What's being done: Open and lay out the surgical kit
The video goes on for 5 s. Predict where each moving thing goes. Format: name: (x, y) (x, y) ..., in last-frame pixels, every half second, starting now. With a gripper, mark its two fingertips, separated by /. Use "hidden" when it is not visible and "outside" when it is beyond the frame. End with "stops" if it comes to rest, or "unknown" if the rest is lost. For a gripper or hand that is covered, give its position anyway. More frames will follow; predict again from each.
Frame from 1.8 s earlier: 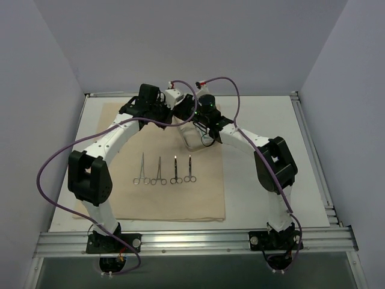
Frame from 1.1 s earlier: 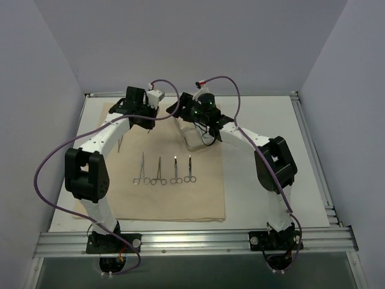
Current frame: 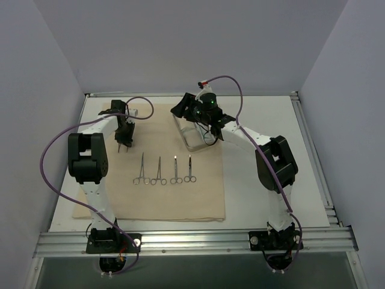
robot's left gripper: (129, 146)/(131, 146) (127, 145)/(129, 145) (127, 144)/(131, 145) (127, 132)/(131, 132) (127, 130)/(131, 131) (128, 130)/(131, 130) (128, 128)/(132, 128) (131, 117)/(136, 118) (161, 110)/(168, 111) (160, 107)/(167, 108) (162, 105)/(168, 105)
robot's right gripper: (172, 111)/(181, 113) (173, 111)/(182, 113) (179, 110)/(187, 110) (191, 119)/(194, 118) (193, 122)/(196, 121) (192, 122)/(194, 122) (196, 115)/(197, 115) (188, 105)/(190, 105) (170, 116)/(171, 116) (166, 114)/(167, 114) (164, 113)/(165, 113)

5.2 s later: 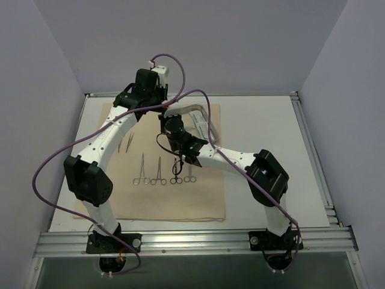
short metal tweezers: hidden hidden (150, 128) (141, 138) (138, 143) stops
white gauze pad: (194, 137) (194, 137) (194, 137) (194, 137) (194, 137) (194, 137) (194, 137) (194, 137) (194, 136) (193, 135) (190, 124)
robot's left gripper: (163, 105)/(167, 106) (168, 108)/(168, 108) (160, 117)/(160, 117) (140, 134)/(140, 134) (140, 140)/(140, 140) (138, 140)/(142, 140) (138, 139)/(143, 139) (132, 120)/(137, 121) (123, 124)/(128, 124) stops
robot's right gripper: (164, 113)/(165, 113) (164, 116)/(166, 116) (157, 122)/(165, 120) (159, 123)/(166, 120) (161, 122)/(168, 118) (160, 123)/(168, 118) (171, 119)/(179, 115) (190, 120)/(197, 118) (187, 134)/(194, 132) (189, 134)/(190, 134) (189, 119)/(190, 118)

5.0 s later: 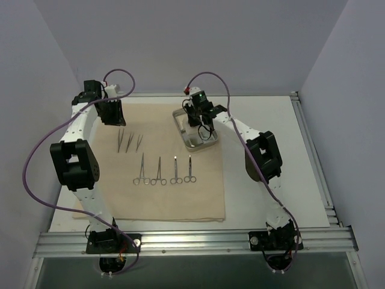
white gauze pad: (191, 125) (174, 108) (160, 110) (158, 114) (155, 116) (122, 148) (101, 170) (100, 175) (102, 172) stops
robot's left gripper: (121, 124)/(125, 124) (123, 125)/(130, 124) (143, 120)/(152, 119) (151, 116)/(157, 115) (154, 115)/(154, 115) (124, 136)/(124, 136) (94, 170)/(94, 170) (96, 173)/(96, 173) (98, 171)/(98, 171) (95, 172)/(99, 170) (91, 166)/(97, 166)
robot's right gripper: (189, 122)/(190, 121) (169, 101)/(171, 101) (160, 106)/(162, 106) (158, 110)/(159, 109) (155, 110)/(156, 110) (155, 119)/(166, 117) (158, 118)/(170, 115) (161, 118)/(172, 116) (166, 116)/(178, 115) (175, 113)/(185, 112) (184, 116)/(191, 115)

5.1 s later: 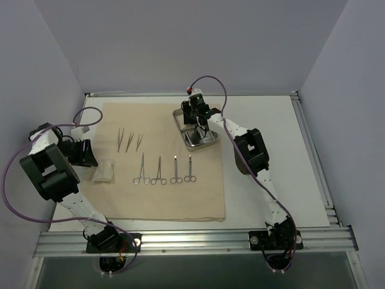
white gauze pad: (186, 123) (186, 122) (178, 119) (163, 113) (147, 120) (143, 121) (136, 137) (126, 162) (125, 171) stops
robot's left gripper: (92, 166)/(98, 165) (95, 163)/(101, 163) (95, 156)/(101, 156) (111, 134)/(123, 135) (128, 116)/(139, 117) (133, 115)/(138, 116) (127, 122)/(127, 122) (120, 154)/(120, 154) (120, 162)/(120, 162) (117, 164)/(119, 164) (114, 161)/(117, 162)
robot's right gripper: (184, 120)/(192, 119) (185, 121)/(186, 121) (187, 110)/(188, 110) (169, 112)/(170, 112) (148, 121)/(149, 120) (144, 123)/(146, 122) (138, 126)/(147, 123) (154, 124)/(164, 122) (154, 126)/(164, 123) (155, 127)/(165, 124) (168, 117)/(176, 115)

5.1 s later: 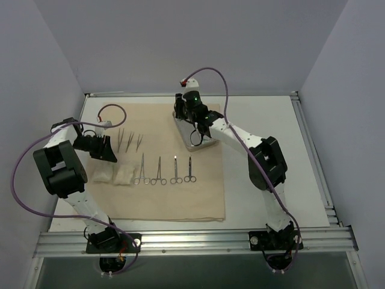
white and green sealed packet: (205, 131) (205, 131) (205, 130) (205, 128) (199, 124) (171, 122) (165, 129) (160, 136) stops
robot's left gripper: (114, 160)/(117, 161) (108, 148)/(113, 148) (111, 145)/(116, 146) (111, 145)/(116, 146) (112, 143)/(117, 143) (122, 131)/(128, 132) (121, 133)/(127, 134) stops
robot's right gripper: (175, 109)/(181, 109) (194, 128)/(204, 126) (199, 128)/(209, 126) (201, 124)/(202, 124) (198, 116)/(200, 116) (164, 109)/(165, 109) (158, 126)/(160, 126) (154, 123)/(156, 123) (160, 126)/(161, 126) (160, 130)/(163, 130) (155, 129)/(164, 130)

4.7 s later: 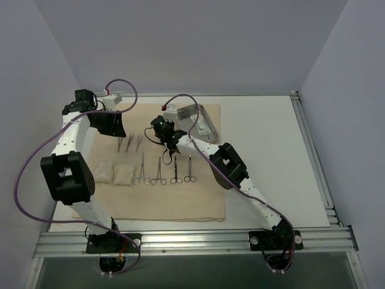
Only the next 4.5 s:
robot's left gripper: (119, 134)/(126, 135) (120, 134)/(126, 135) (140, 128)/(147, 129) (154, 133)/(161, 134) (157, 132)/(161, 133) (158, 133)/(159, 133) (154, 134)/(155, 134) (152, 133)/(154, 134) (154, 130)/(160, 131) (159, 132)/(164, 133)
robot's right gripper: (159, 129)/(164, 129) (154, 130)/(163, 131) (190, 95)/(195, 96) (194, 119)/(199, 118) (196, 122)/(202, 121) (197, 123)/(200, 122) (197, 122)/(199, 122) (193, 124)/(202, 122) (194, 123)/(200, 121) (196, 122)/(198, 121)

